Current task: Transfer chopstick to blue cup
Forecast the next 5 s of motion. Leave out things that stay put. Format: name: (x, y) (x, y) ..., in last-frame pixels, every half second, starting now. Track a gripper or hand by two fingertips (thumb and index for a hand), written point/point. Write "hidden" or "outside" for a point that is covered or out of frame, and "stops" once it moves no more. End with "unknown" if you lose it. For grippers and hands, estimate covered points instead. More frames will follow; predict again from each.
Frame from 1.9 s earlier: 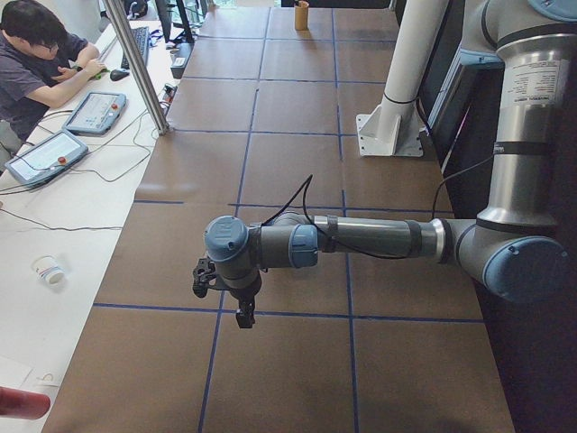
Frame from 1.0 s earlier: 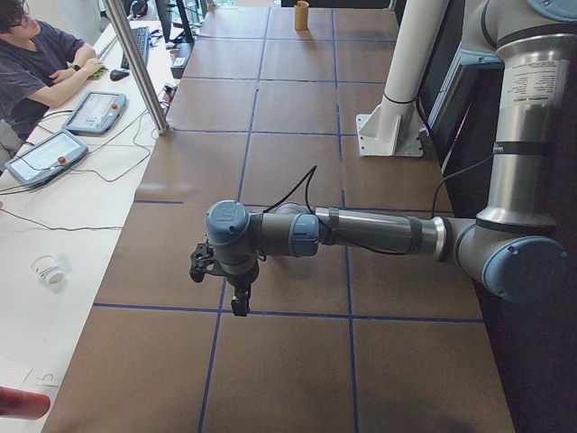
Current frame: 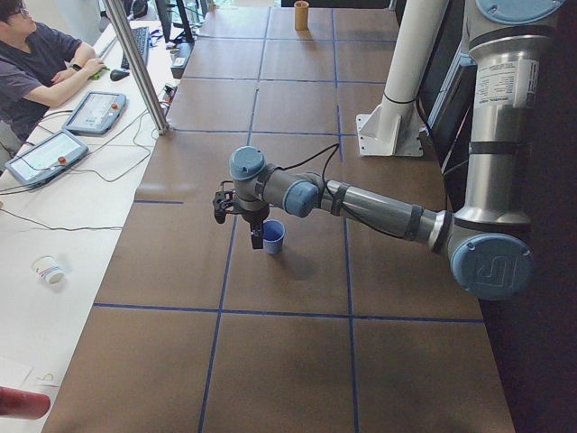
blue cup: (273, 236) (273, 236) (273, 233) (273, 230) (273, 221) (268, 167) (272, 141) (279, 125) (283, 119) (285, 123) (285, 124)
teach pendant: (96, 113) (96, 113) (96, 113) (96, 113) (97, 114) (98, 114) (103, 117) (109, 120) stops
hand on the left: (100, 63)/(107, 68) (101, 63)/(110, 68) (100, 70)/(107, 75) (99, 78)/(104, 81) (96, 86)/(100, 89) (79, 101)/(85, 103) (77, 101)/(83, 103) (81, 95)/(88, 98) (60, 72)/(66, 74) (12, 30)/(18, 33) (41, 39)/(47, 42)
hand on the right: (59, 72)/(52, 79) (59, 73)/(52, 80) (59, 73)/(53, 81) (59, 74)/(53, 82) (59, 74)/(53, 82) (59, 74)/(53, 82) (59, 74)/(53, 82) (59, 73)/(54, 81) (72, 57)/(70, 64) (97, 26)/(102, 30) (70, 28)/(73, 32)
robot's left gripper: (260, 247)/(260, 222) (266, 253)/(266, 228) (271, 255)/(272, 233) (273, 248)/(273, 242) (272, 229)/(272, 228) (263, 174)/(263, 173) (282, 123)/(282, 122) (288, 118)/(287, 117) (289, 120)/(288, 120) (290, 124)/(287, 117) (288, 116)/(282, 101)

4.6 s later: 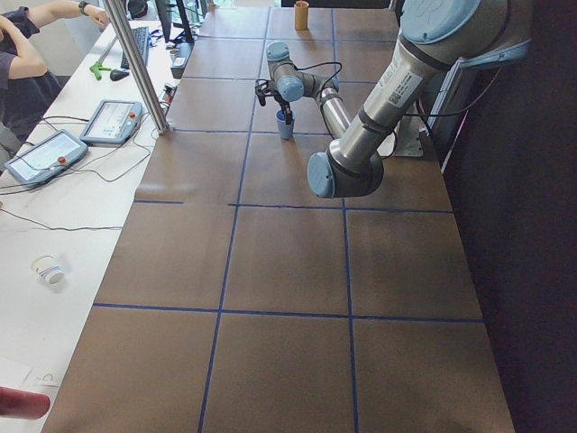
hand on the left: (4, 23)/(9, 25) (49, 42)/(55, 45) (94, 62)/(100, 66) (119, 75)/(125, 78) (122, 80)/(128, 84) (125, 85)/(131, 89) (127, 87)/(132, 90) (127, 86)/(132, 90) (125, 76)/(131, 81) (122, 67)/(129, 72) (118, 65)/(125, 68)
hand on the right: (102, 20)/(108, 23) (63, 29)/(65, 34) (24, 39)/(22, 45) (15, 50)/(12, 57) (36, 63)/(35, 70) (57, 76)/(58, 84) (64, 81)/(63, 88) (66, 81)/(63, 88) (96, 61)/(99, 65) (123, 44)/(131, 45) (115, 49)/(123, 51)
robot's left gripper: (289, 124)/(286, 115) (289, 115)/(283, 99) (288, 108)/(281, 92) (288, 106)/(282, 89) (289, 107)/(284, 90) (289, 107)/(284, 90) (290, 107)/(285, 89) stops
robot's right gripper: (296, 5)/outside (295, 5)/outside (294, 3)/outside (298, 5)/outside (303, 7)/outside (305, 8)/(308, 3) (304, 5)/(306, 2) (306, 5)/(308, 2) (309, 7)/(311, 3) stops

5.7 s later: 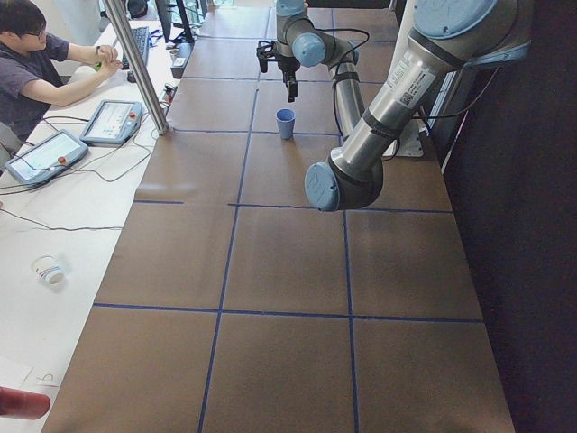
pink chopstick: hidden hidden hidden hidden (261, 14) (273, 42) (285, 74) (289, 91) (293, 108) (295, 114) (295, 114)
hand on the left: (113, 61)/(119, 63) (111, 64)/(118, 66) (110, 66)/(117, 68) (108, 68)/(116, 71) (110, 69)/(118, 72) (112, 69)/(119, 73) (113, 69)/(120, 73) (114, 69)/(121, 73) (114, 69)/(121, 73) (86, 52)/(93, 55) (43, 24)/(49, 28)
hand on the right: (105, 56)/(112, 60) (94, 47)/(97, 49) (83, 39)/(82, 38) (72, 30)/(67, 28) (84, 47)/(85, 54) (85, 59)/(85, 68) (87, 65)/(86, 73) (111, 43)/(114, 46) (136, 20)/(142, 20) (115, 11)/(119, 8) (70, 9)/(68, 5)
robot's left gripper: (292, 102)/(287, 84) (291, 102)/(287, 84) (285, 112)/(281, 93) (270, 142)/(272, 124) (255, 181)/(262, 161) (233, 227)/(245, 203) (232, 248)/(243, 223) stops
robot's right gripper: (311, 1)/outside outside outside outside (274, 2)/(274, 1) (286, 36)/(286, 35) (299, 70)/(299, 69) (310, 91)/(310, 90) (307, 97)/(307, 95) (293, 91)/(299, 84) (276, 64)/(282, 55)

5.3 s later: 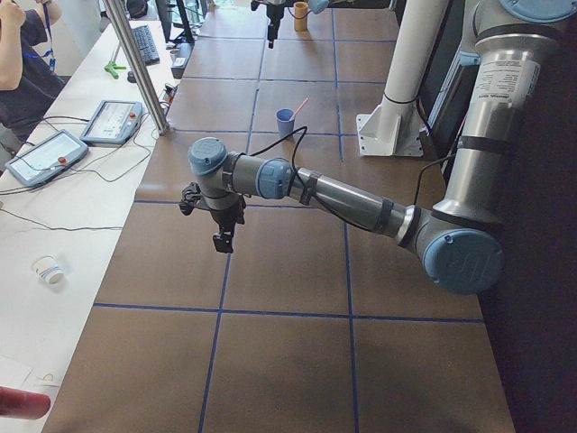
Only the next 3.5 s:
hand on the left: (18, 9)/(23, 13) outside outside (18, 23)/(22, 24) (62, 43)/(67, 45) (105, 64)/(111, 66) (118, 69)/(124, 73) (118, 69)/(124, 73)
hand on the right: (45, 7)/(40, 3) (34, 9)/(28, 6) (29, 12)/(22, 9) (38, 20)/(31, 17) (59, 45)/(55, 47) (80, 70)/(79, 78) (87, 78)/(86, 87) (87, 79)/(87, 88)
robot's left gripper: (231, 251)/(242, 225) (230, 250)/(241, 224) (231, 252)/(241, 225) (239, 272)/(247, 243) (260, 312)/(265, 279) (271, 322)/(274, 289) stops
robot's right gripper: (272, 50)/(276, 41) (280, 22)/(281, 15) (282, 12)/(283, 7) stops

